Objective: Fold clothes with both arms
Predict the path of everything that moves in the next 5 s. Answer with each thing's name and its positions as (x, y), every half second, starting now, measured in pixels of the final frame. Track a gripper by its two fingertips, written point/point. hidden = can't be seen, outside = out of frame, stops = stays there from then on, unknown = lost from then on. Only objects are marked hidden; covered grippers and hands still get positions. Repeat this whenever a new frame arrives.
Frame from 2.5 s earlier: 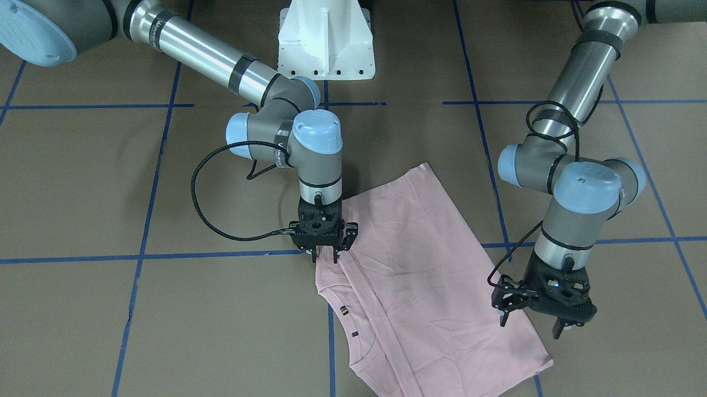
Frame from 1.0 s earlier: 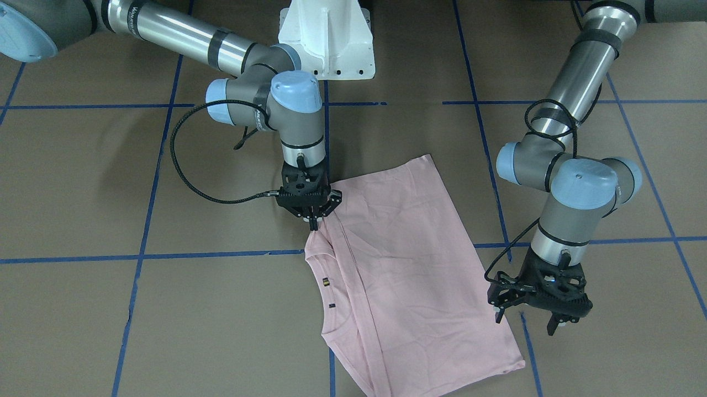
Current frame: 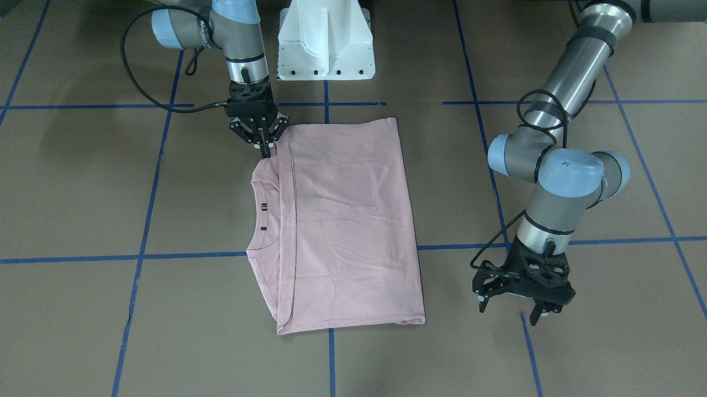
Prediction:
robot's left gripper: (529, 322)/(482, 310) (476, 266)/(436, 253) (425, 174)/(392, 163) (409, 133)/(380, 128) (403, 132)/(387, 131) (399, 128)/(384, 128) (395, 125)/(381, 125) (392, 124)/(382, 123) (386, 123)/(386, 123) stops
robot's right gripper: (269, 157)/(265, 157) (265, 137)/(232, 142) (267, 128)/(228, 134) (268, 127)/(229, 133) (269, 127)/(230, 134) (269, 127)/(230, 134) (269, 128)/(230, 134) (269, 128)/(230, 134) (270, 127)/(232, 133) (296, 129)/(258, 132) (300, 133)/(271, 131)

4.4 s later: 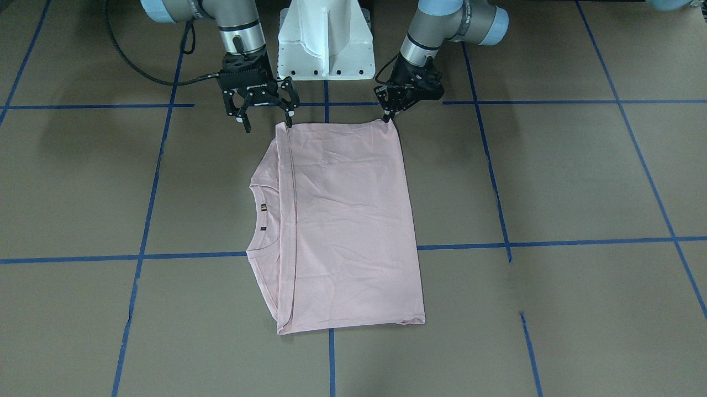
pink t-shirt: (338, 226) (338, 226) (338, 226) (338, 226) (338, 226) (338, 226) (338, 226) (338, 226) (338, 225) (334, 192) (328, 148)
robot's left gripper: (385, 123)/(385, 123) (385, 122)/(385, 122) (385, 122)/(385, 122) (385, 122)/(385, 122) (386, 122)/(385, 122) (386, 122)/(385, 122) (386, 122)/(385, 122) (385, 122)/(385, 122) (385, 122)/(385, 122) (383, 103)/(382, 103) (384, 41)/(383, 41)
robot's right gripper: (290, 127)/(252, 132) (298, 131)/(268, 129) (304, 137)/(275, 134) (303, 135)/(276, 132) (302, 138)/(276, 134) (300, 139)/(276, 135) (299, 140)/(276, 136) (290, 140)/(286, 139) (289, 140)/(287, 140) (286, 126)/(285, 126) (272, 66)/(270, 65)

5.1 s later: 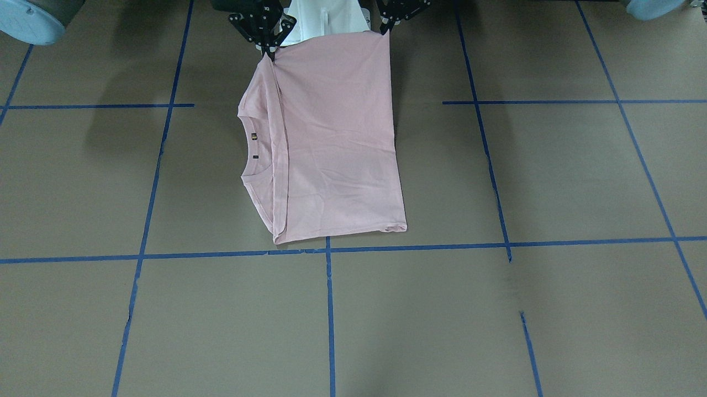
pink t-shirt: (327, 141) (328, 155) (328, 167) (327, 174) (326, 180) stops
robot's left gripper: (383, 36)/(383, 36) (377, 57)/(377, 57) (381, 113)/(380, 113) (391, 191)/(387, 190) (431, 224)/(390, 217) (469, 204)/(424, 192) (600, 170)/(546, 154) outside/(675, 151) outside outside outside
robot's right gripper: (270, 62)/(269, 62) (273, 77)/(272, 77) (276, 134)/(274, 134) (285, 192)/(276, 190) (300, 228)/(258, 225) (255, 237)/(206, 239) (88, 205)/(25, 216) outside outside outside outside

